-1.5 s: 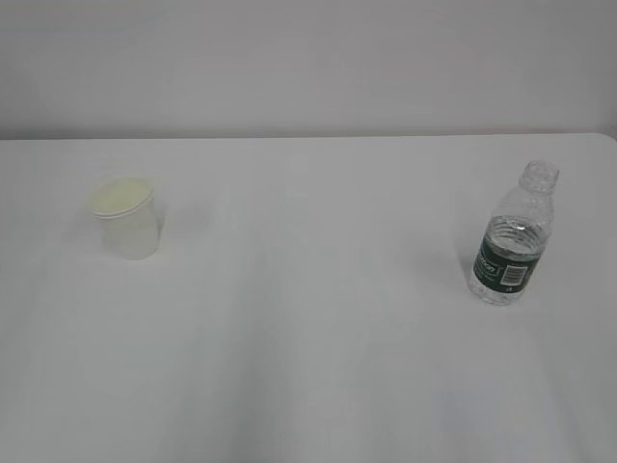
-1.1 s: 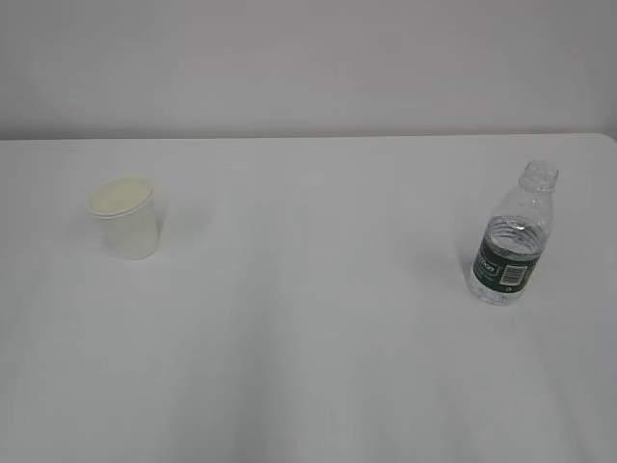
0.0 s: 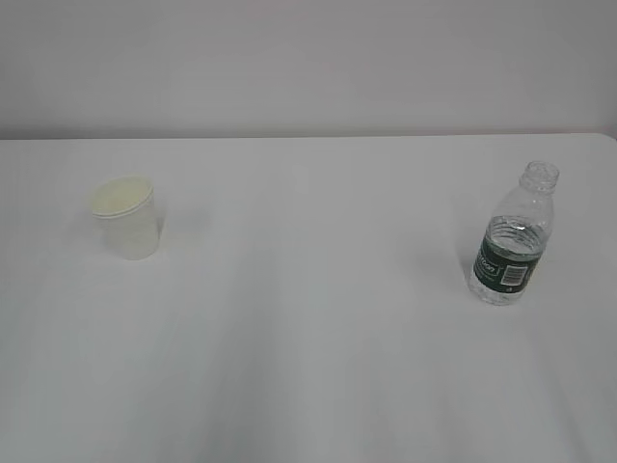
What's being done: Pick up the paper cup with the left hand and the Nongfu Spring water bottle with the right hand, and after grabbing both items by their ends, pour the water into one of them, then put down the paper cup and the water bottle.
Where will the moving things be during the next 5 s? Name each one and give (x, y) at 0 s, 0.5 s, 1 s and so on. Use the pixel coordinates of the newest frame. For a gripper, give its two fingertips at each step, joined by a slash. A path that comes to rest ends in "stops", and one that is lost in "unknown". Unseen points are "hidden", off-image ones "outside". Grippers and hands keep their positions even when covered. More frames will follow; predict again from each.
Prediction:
robot's left gripper: outside outside outside outside outside outside outside outside outside outside outside/(26, 258)
robot's right gripper: outside outside outside outside outside outside outside (587, 162)/outside (559, 190)/outside (555, 219)/outside (552, 252)/(615, 236)

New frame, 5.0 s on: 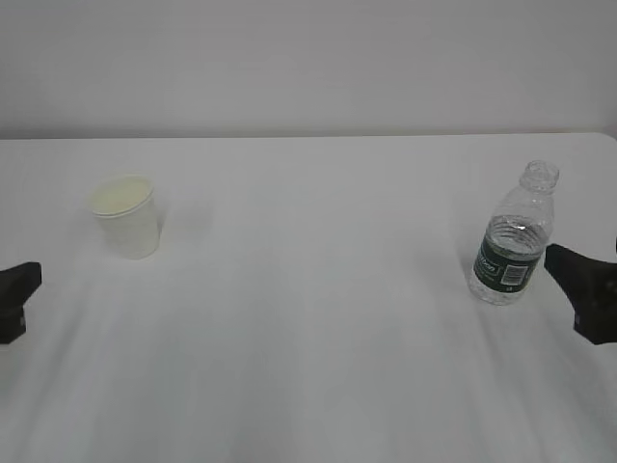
robot's left gripper: outside/(31, 265) (12, 286)/(56, 295) (17, 271)/(60, 282) (17, 271)/(60, 282) (17, 270)/(60, 281) (17, 272)/(60, 279) (24, 289)/(66, 296) (25, 290)/(66, 297) (21, 289)/(68, 297) (14, 288)/(62, 295) (13, 288)/(62, 295)
robot's right gripper: (552, 255)/(614, 239) (557, 277)/outside (543, 285)/(603, 268) (523, 289)/(580, 270) (522, 290)/(578, 272) (523, 288)/(580, 270) (546, 278)/(606, 265) (550, 280)/(611, 269) (531, 311)/(589, 299) stops

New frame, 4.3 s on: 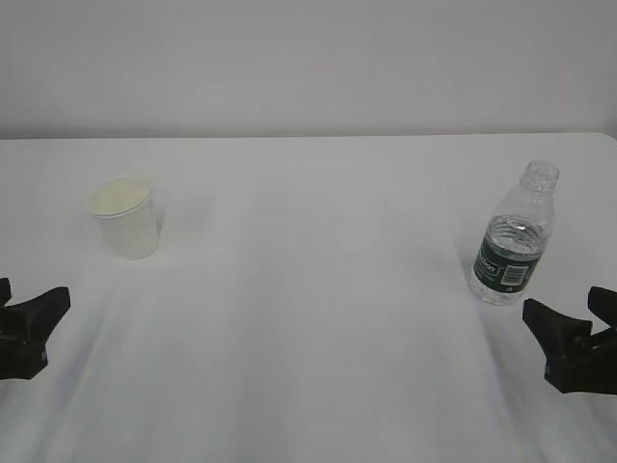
robot's left gripper: (14, 288)/(62, 295) (14, 288)/(62, 295) (5, 292)/(62, 298) (26, 300)/(81, 306) (34, 309)/(87, 314) (43, 286)/(95, 291) stops
robot's right gripper: (531, 311)/(588, 299) (530, 311)/(587, 299) (530, 311)/(587, 299) (530, 308)/(587, 296) (529, 288)/(587, 278) (515, 293)/(569, 285) (501, 293)/(554, 285) (496, 281)/(547, 274) (483, 275)/(532, 267) (474, 273)/(522, 266) (471, 265)/(519, 257)

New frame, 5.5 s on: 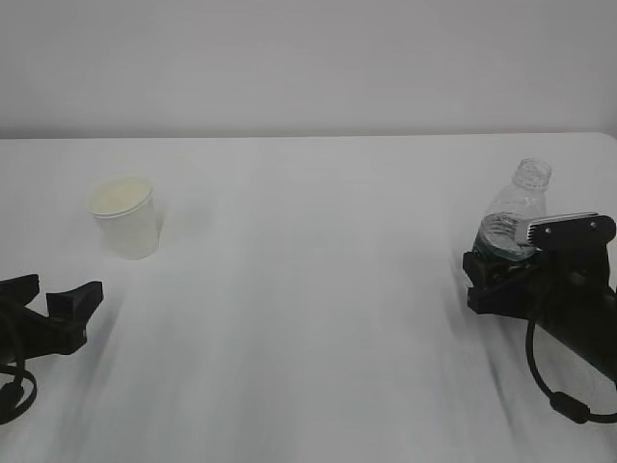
robot's left gripper: (43, 285)/(95, 290) (43, 285)/(95, 290) (47, 291)/(99, 296) (62, 257)/(112, 262) (75, 248)/(124, 252) (101, 261)/(146, 265) (92, 248)/(136, 252) (104, 243)/(147, 246) (111, 216)/(152, 220) (116, 213)/(157, 217) (123, 213)/(163, 216)
robot's right gripper: (471, 263)/(512, 257) (464, 265)/(502, 257) (464, 247)/(503, 236) (467, 258)/(506, 247) stops

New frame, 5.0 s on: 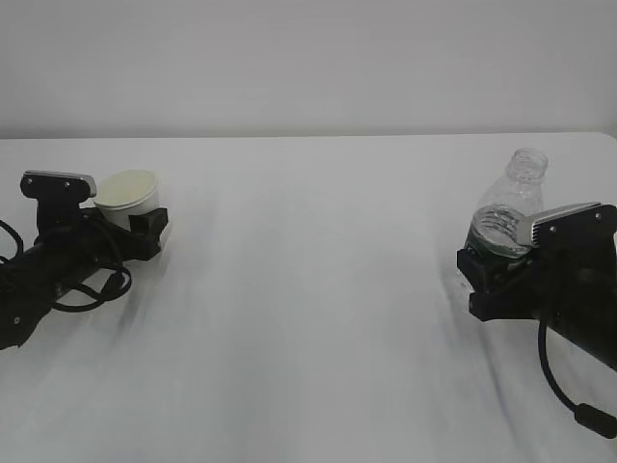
white paper cup: (131, 210) (133, 207) (137, 198) (152, 216) (167, 235) (197, 259) (237, 287) (276, 316) (312, 347) (334, 369) (354, 361)
clear water bottle with green label: (501, 229) (501, 229) (501, 229) (497, 218) (493, 207) (484, 210) (471, 223) (456, 235) (432, 242) (405, 220) (394, 210)
robot's left gripper: (123, 213)/(163, 216) (128, 209)/(159, 211) (134, 199)/(165, 203) (135, 214)/(165, 222) (162, 228)/(188, 241) (201, 254)/(222, 277) (242, 277)/(260, 306) (283, 306)/(300, 342) (321, 338)/(338, 382) (338, 356)/(355, 404) (362, 348)/(380, 398)
robot's right gripper: (464, 260)/(503, 248) (464, 260)/(503, 248) (464, 260)/(503, 248) (469, 231)/(509, 219) (458, 234)/(496, 218) (447, 249)/(483, 230) (436, 267)/(469, 244) (423, 277)/(454, 249) (399, 286)/(427, 255) (369, 266)/(395, 231) (367, 249)/(392, 212)

